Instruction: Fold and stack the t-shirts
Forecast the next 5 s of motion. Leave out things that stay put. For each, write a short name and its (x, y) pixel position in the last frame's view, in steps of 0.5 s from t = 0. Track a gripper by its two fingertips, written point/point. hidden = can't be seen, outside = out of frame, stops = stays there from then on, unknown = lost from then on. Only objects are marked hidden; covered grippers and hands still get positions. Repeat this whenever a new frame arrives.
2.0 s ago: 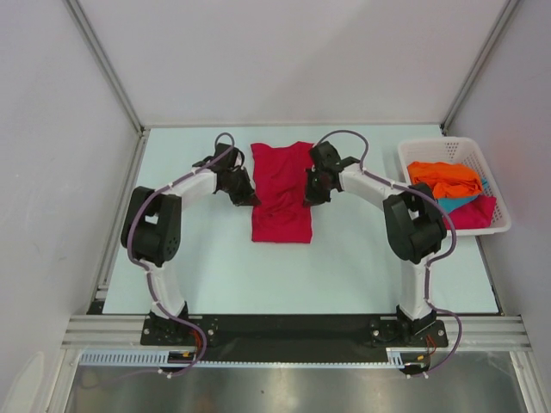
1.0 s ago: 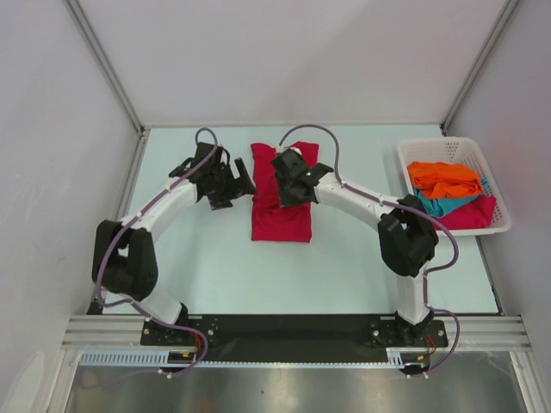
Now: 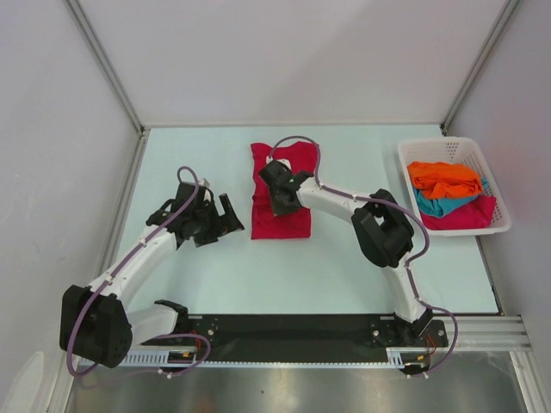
red t-shirt: (282, 190) (282, 190) (282, 190) (282, 190) (282, 190) (282, 190) (282, 191) (282, 194) (280, 206) (277, 214) (275, 216)
robot's left gripper: (217, 238)/(242, 227) (217, 239)/(241, 228) (217, 239)/(241, 228) (218, 242)/(242, 232) (229, 250)/(252, 241) (253, 238)/(275, 232) (256, 234)/(276, 229) (263, 238)/(263, 238) (252, 247)/(252, 247) (240, 255)/(240, 255) (257, 215)/(257, 215)
robot's right gripper: (280, 212)/(285, 211) (283, 202)/(288, 201) (288, 190)/(292, 189) (295, 187)/(300, 186) (311, 209)/(320, 208) (302, 229)/(311, 228) (299, 234)/(307, 233) (302, 235)/(302, 235) (303, 249)/(303, 249) (307, 250)/(307, 250) (296, 205)/(296, 205)

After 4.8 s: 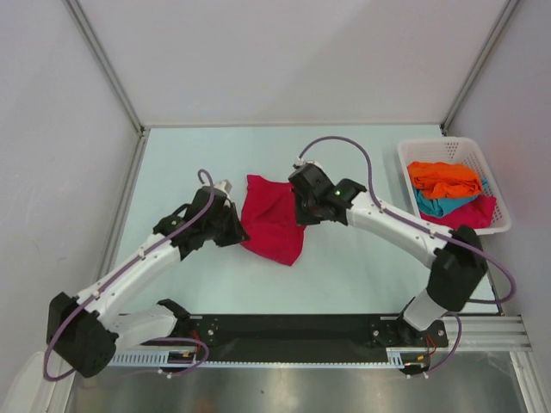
red t-shirt: (275, 219) (275, 212) (276, 208) (278, 205) (279, 204) (278, 203) (279, 202) stops
robot's left gripper: (248, 237)/(248, 237) (258, 199)/(258, 199) (255, 190)/(255, 190) (259, 177)/(260, 177) (246, 180)/(270, 171) (234, 193)/(259, 185) (236, 209)/(261, 201) (244, 212)/(269, 205) (232, 200)/(258, 192) (209, 204)/(236, 194) (206, 211)/(233, 202)
robot's right gripper: (299, 221)/(299, 221) (297, 196)/(297, 196) (307, 188)/(307, 188) (311, 176)/(311, 176) (313, 179)/(318, 179) (299, 166)/(305, 166) (287, 201)/(292, 200) (298, 189)/(302, 189) (296, 165)/(301, 164) (308, 211)/(313, 211) (311, 225)/(316, 226)

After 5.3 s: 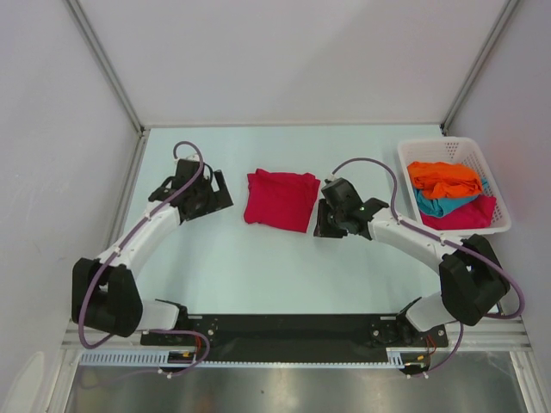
robot's left gripper: (203, 212)/(230, 202) (197, 213)/(224, 202) (195, 212)/(221, 201) (208, 202)/(233, 192) (221, 193)/(244, 183) (231, 177)/(254, 168) (280, 177)/(304, 177) (277, 179)/(300, 178) (267, 175)/(289, 172) (258, 178)/(281, 175) (252, 202)/(277, 199)
robot's right gripper: (315, 233)/(320, 234) (314, 234)/(319, 234) (313, 235)/(318, 235) (316, 235)/(321, 236) (320, 232)/(325, 232) (326, 232)/(332, 233) (325, 236)/(331, 237) (327, 239)/(333, 239) (328, 241)/(333, 241) (323, 241)/(328, 241) (319, 243)/(324, 244)

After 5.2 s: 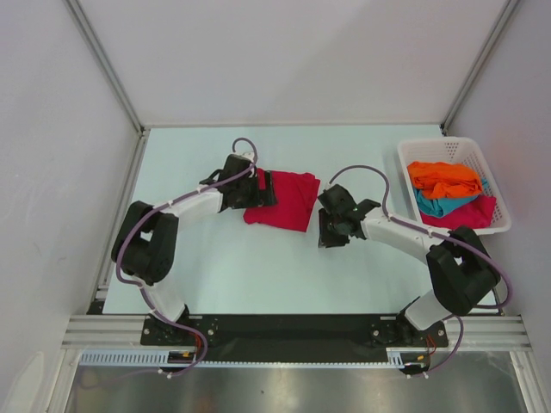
red t-shirt: (281, 200) (282, 199) (286, 198) (279, 199) (243, 204) (188, 206) (160, 219) (152, 230) (150, 238) stops
robot's left gripper: (252, 205)/(277, 202) (248, 213)/(272, 210) (258, 209)/(279, 205) (264, 214)/(265, 213) (220, 216)/(220, 215) (171, 220)/(171, 220) (139, 236)/(139, 236) (135, 249)/(146, 230) (132, 248)/(146, 225) (133, 217)/(148, 194) (174, 222)/(189, 203)
robot's right gripper: (320, 245)/(325, 245) (321, 247)/(327, 247) (323, 243)/(329, 243) (325, 230)/(330, 230) (325, 220)/(331, 221) (323, 215)/(328, 215) stops

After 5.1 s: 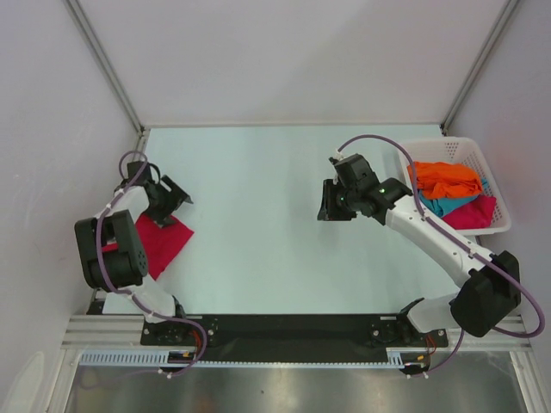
red t-shirt: (149, 240) (149, 240) (144, 242) (141, 243) (138, 244) (135, 245) (135, 247) (131, 252) (125, 254) stops
robot's left gripper: (175, 221)/(190, 203) (172, 224)/(187, 205) (158, 229)/(170, 208) (141, 236)/(152, 214) (150, 225)/(163, 204) (200, 213)/(218, 199) (193, 223)/(211, 207) (167, 244)/(184, 225) (161, 250)/(177, 230) (160, 241)/(176, 222) (161, 218)/(179, 200)
robot's right gripper: (319, 217)/(325, 217) (320, 217)/(326, 217) (322, 215)/(327, 215) (320, 215)/(326, 215) (318, 215)/(324, 215) (318, 217)/(324, 217) (322, 224)/(327, 224) (327, 229)/(332, 229) (328, 226)/(333, 226) (327, 226)/(332, 226) (325, 223)/(330, 223)

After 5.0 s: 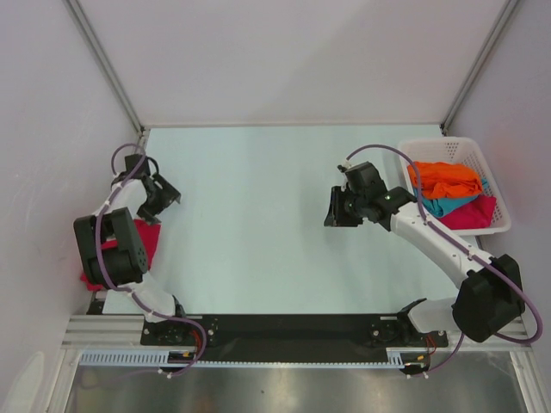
robot's left gripper: (160, 221)/(177, 203) (149, 210)/(168, 192) (132, 235)/(147, 214) (128, 241)/(142, 219) (135, 242)/(148, 221) (130, 230)/(144, 209) (151, 171)/(172, 156) (212, 177)/(238, 180) (255, 187)/(281, 203) (269, 200)/(293, 220) (278, 209)/(300, 231)
robot's right gripper: (325, 223)/(331, 223) (322, 224)/(328, 224) (322, 224)/(328, 224) (320, 227)/(326, 227) (307, 221)/(312, 221) (300, 217)/(305, 217) (291, 223)/(296, 223) (279, 237)/(285, 235) (286, 232)/(292, 231) (297, 233)/(302, 232) (303, 237)/(309, 236)

